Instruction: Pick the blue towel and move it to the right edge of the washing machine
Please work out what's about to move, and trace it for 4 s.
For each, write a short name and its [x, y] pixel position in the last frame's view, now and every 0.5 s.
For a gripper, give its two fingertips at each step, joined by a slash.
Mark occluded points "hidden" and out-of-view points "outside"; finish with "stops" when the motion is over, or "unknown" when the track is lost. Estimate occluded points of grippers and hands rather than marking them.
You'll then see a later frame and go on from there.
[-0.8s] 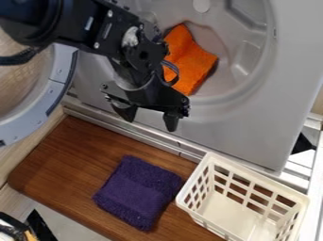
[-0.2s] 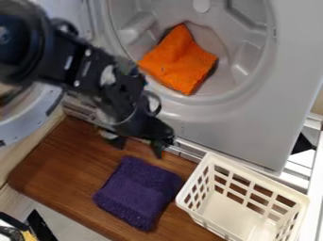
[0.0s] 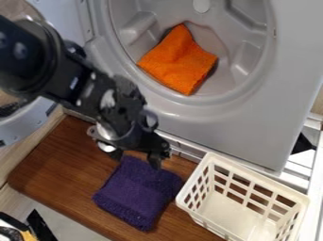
dark blue towel: [138, 192] [138, 192] [138, 192] [138, 192] [137, 192] [129, 187] [110, 179] [84, 173] [74, 169]
black robot gripper: [118, 161]/[156, 169] [128, 171]/[165, 180] [132, 179]/[168, 189] [134, 183]/[170, 192] [137, 189]/[170, 196] [130, 184]/[162, 190] [110, 175]/[141, 179] [84, 171]/[115, 171] [74, 166]/[105, 166]

